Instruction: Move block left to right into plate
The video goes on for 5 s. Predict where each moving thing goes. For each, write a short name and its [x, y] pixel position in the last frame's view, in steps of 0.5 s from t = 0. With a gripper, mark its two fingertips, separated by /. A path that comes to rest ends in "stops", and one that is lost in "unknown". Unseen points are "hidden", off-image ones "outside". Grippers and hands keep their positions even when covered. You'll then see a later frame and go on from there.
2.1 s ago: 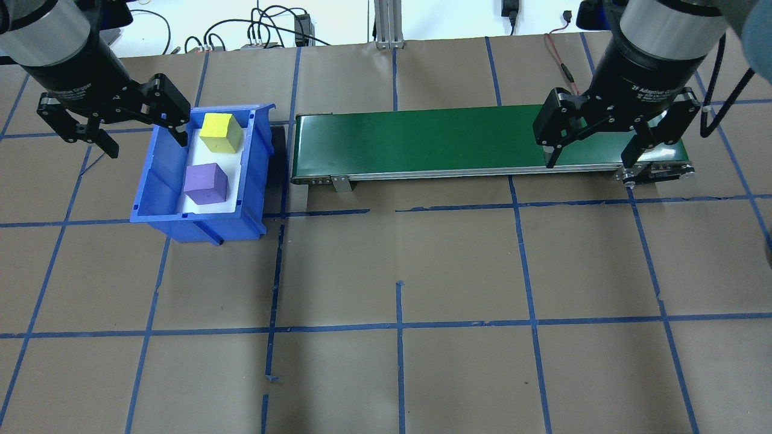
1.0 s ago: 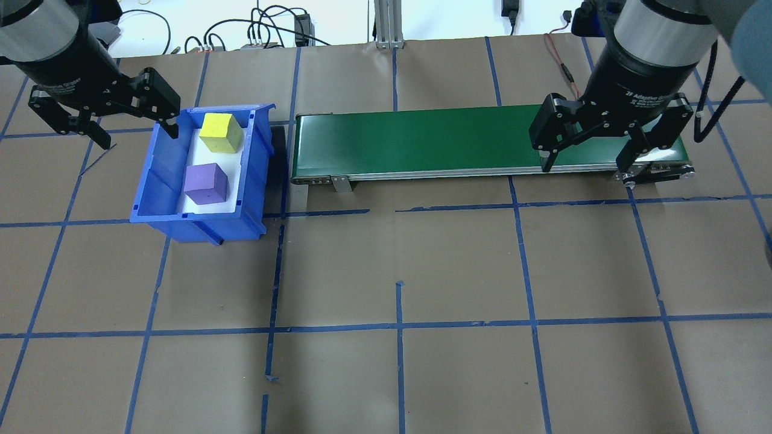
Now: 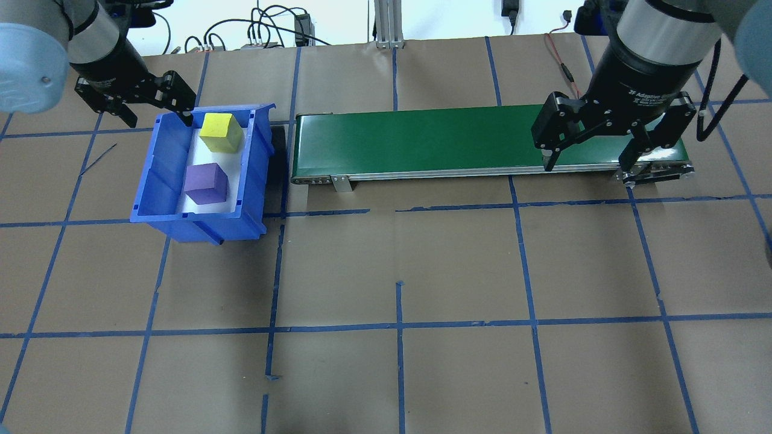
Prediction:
purple block: [206, 183] [206, 183] [206, 183] [206, 183] [203, 178] [183, 127] [222, 107] [279, 116] [308, 128] [324, 126] [339, 124]
robot's left gripper: [136, 123]/[188, 122] [154, 140]/[201, 140] [170, 160]/[215, 160] [191, 185]/[221, 184] [201, 188]/[216, 188] [171, 130]/[189, 130] [222, 112]/[239, 111] [274, 121]/[300, 117] [278, 130]/[320, 121] [249, 101]/[295, 95] [180, 87]/[227, 81]
robot's right gripper: [549, 165]/[620, 165] [549, 165]/[620, 165] [548, 166]/[619, 166] [545, 164]/[615, 165] [546, 164]/[617, 164] [547, 163]/[618, 164] [546, 163]/[617, 164] [547, 164]/[617, 164] [547, 163]/[617, 164] [546, 162]/[616, 162] [574, 149]/[638, 152]

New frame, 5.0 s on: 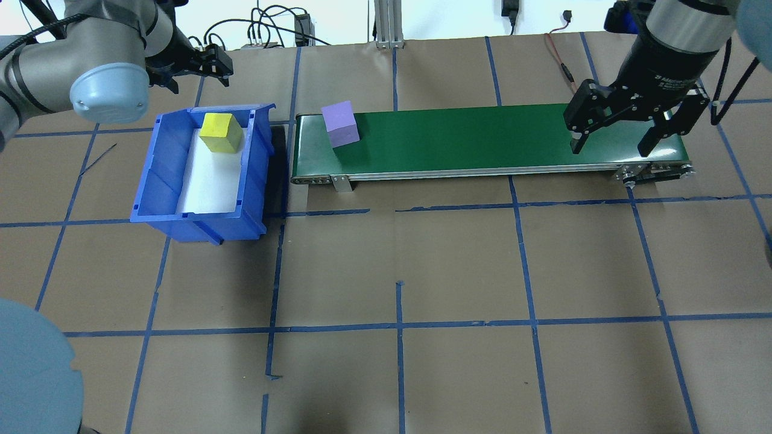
purple block: [340, 124] [355, 124] [370, 123] [387, 123] [402, 123] [418, 122] [434, 121] [450, 120] [466, 119] [482, 119] [499, 118]
yellow block: [221, 133] [221, 133] [221, 133] [220, 131] [211, 115] [216, 94] [275, 111] [312, 127] [333, 135] [349, 135] [366, 134]
robot's left gripper: [178, 88]/[225, 82] [181, 108]/[224, 105] [191, 118]/[232, 116] [211, 130]/[231, 130] [197, 108]/[219, 108] [203, 86]/[228, 85] [269, 105]/[293, 105] [294, 123]/[338, 123] [269, 100]/[317, 101] [188, 117]/[246, 114] [135, 141]/[200, 135]
robot's right gripper: [575, 148]/[639, 151] [584, 122]/[636, 124] [578, 106]/[621, 110] [563, 109]/[601, 115] [550, 112]/[585, 120] [543, 104]/[575, 114] stops

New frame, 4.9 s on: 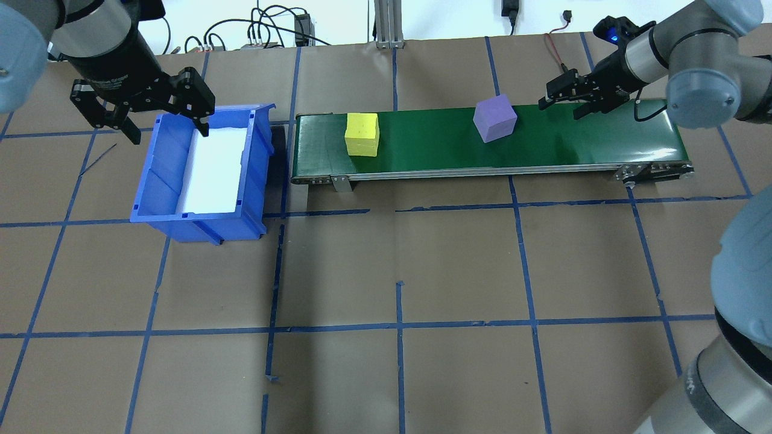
purple block: [495, 118] [513, 118] [529, 117] [545, 117] [560, 116] [576, 112] [654, 100] hidden hidden hidden hidden
yellow block: [362, 134] [379, 134] [395, 133] [412, 132] [427, 131] [442, 130] [459, 130] [476, 129] [491, 128] [506, 128] [523, 127]
robot's left gripper: [140, 138]/[204, 131] [128, 146]/[194, 138] [128, 145]/[194, 137] [128, 142]/[194, 134] [131, 135]/[195, 126] [140, 130]/[203, 121] [143, 130]/[205, 121] [144, 128]/[205, 119] [144, 126]/[205, 117] stops
robot's right gripper: [541, 106]/[574, 115] [540, 108]/[573, 117] [540, 109]/[572, 119] [540, 110]/[572, 119] [539, 115]/[568, 124] [573, 111]/[576, 111] [672, 103]/[677, 103] outside outside outside outside

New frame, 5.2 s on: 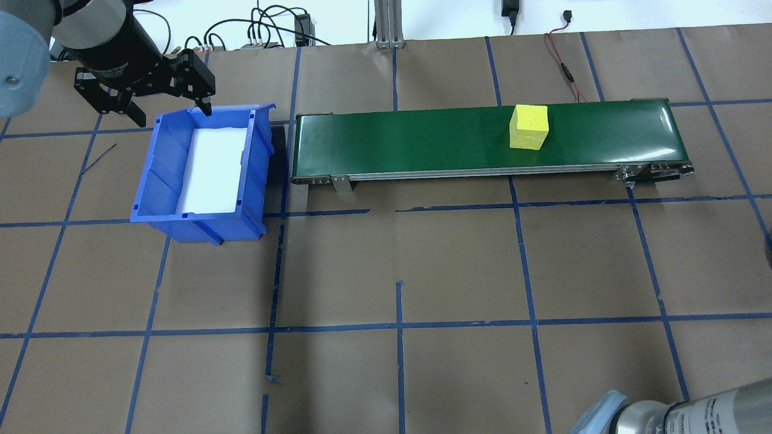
yellow block: [528, 127] [544, 127] [561, 125] [577, 125] [592, 125] [600, 126] [678, 141] hidden hidden hidden hidden
robot's right gripper: outside [699, 124]/[741, 131] [623, 103]/[659, 110] [588, 95]/[623, 105] [580, 106]/[613, 117] [581, 116]/[592, 119] [636, 122]/[648, 123] outside outside outside outside

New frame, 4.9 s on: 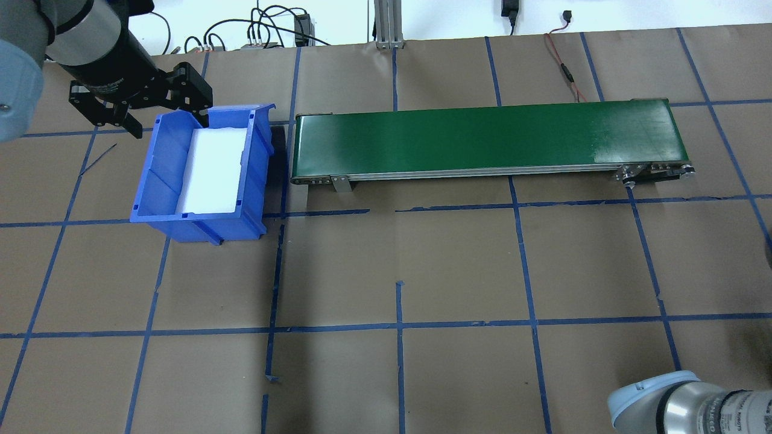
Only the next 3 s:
robot's right gripper: outside outside outside [751, 184]/outside [597, 155]/[669, 154] [563, 160]/[632, 161] [556, 161]/[624, 163]

